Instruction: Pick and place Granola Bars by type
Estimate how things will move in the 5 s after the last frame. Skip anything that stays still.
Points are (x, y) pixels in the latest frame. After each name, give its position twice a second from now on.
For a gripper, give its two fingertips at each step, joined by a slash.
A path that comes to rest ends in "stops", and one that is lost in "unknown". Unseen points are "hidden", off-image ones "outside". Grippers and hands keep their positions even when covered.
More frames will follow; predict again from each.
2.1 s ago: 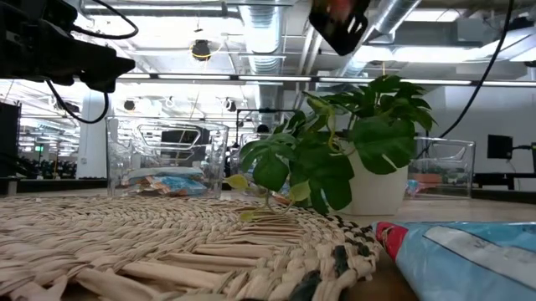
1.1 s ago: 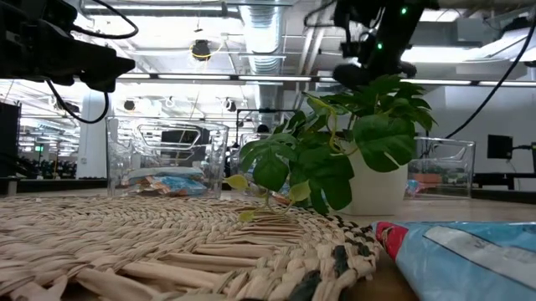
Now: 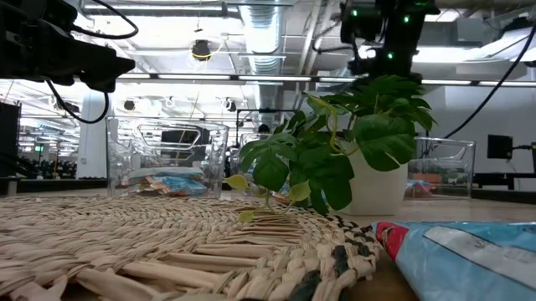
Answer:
round woven placemat: (167, 244) (167, 244) (167, 244) (167, 244) (167, 244) (167, 244) (167, 244) (167, 244) (167, 244) (167, 244) (155, 242)
robot's right gripper: (373, 125)/(384, 121) (342, 107)/(339, 107) (323, 82)/(320, 86) outside/(349, 15) outside/(464, 1) outside outside/(414, 80) outside/(445, 123) outside/(421, 196) (525, 266)/(445, 232) (395, 190)/(386, 185)

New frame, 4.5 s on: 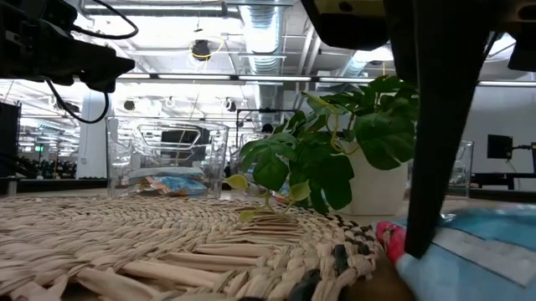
blue and pink granola bar: (473, 255) hidden hidden hidden hidden (328, 64) (355, 78) hidden hidden (408, 179) (408, 179)
round woven placemat: (167, 244) (155, 242) (142, 240) (130, 238) stops
robot's right gripper: (525, 266)/(445, 232) (395, 190)/(386, 185) (282, 54)/(279, 50) outside (255, 42)/(255, 40) (328, 64)/(329, 62) (370, 89)/(371, 88) (386, 129)/(387, 127) (381, 131)/(388, 126) (332, 84)/(331, 88) (330, 36)/(325, 42)

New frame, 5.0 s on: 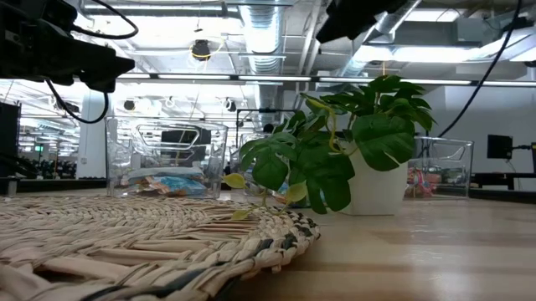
leafy plant in white pot: (350, 152) (350, 152) (350, 152) (369, 153) (400, 159) (408, 157) (416, 156) stops
robot's right gripper: (330, 36)/(325, 42) (285, 22)/(285, 22) (298, 104)/(298, 104) (316, 139)/(316, 139) (346, 159)/(346, 159) (363, 164)/(363, 164) (307, 139)/(307, 139) (300, 145)/(289, 142) (308, 180)/(291, 174) (310, 203)/(294, 195) (300, 199)/(297, 197)

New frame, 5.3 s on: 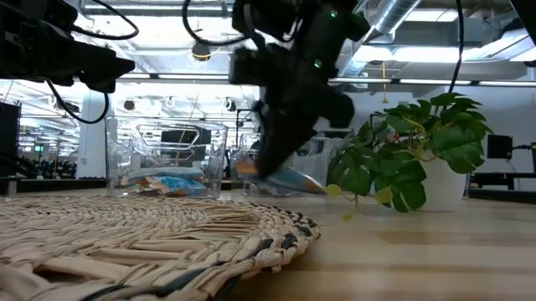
blue and orange granola bar: (282, 177) (227, 87) (199, 35) (180, 69) (172, 96) (148, 135) (128, 176) stops
robot's right gripper: (270, 175)/(268, 174) (213, 66)/(212, 67) (188, 10)/(189, 12) (165, 39)/(167, 41) (165, 72)/(168, 74) (169, 79)/(175, 85) (208, 61)/(211, 72) (353, 48)/(347, 68) (455, 15)/(423, 40) (525, 25)/(479, 50) outside/(502, 80)

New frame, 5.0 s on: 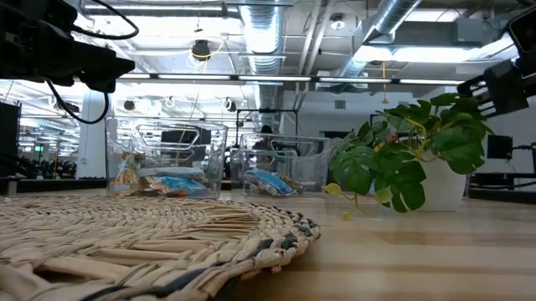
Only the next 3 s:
robot's right gripper: outside/(502, 80) (504, 75)/(469, 90) stops

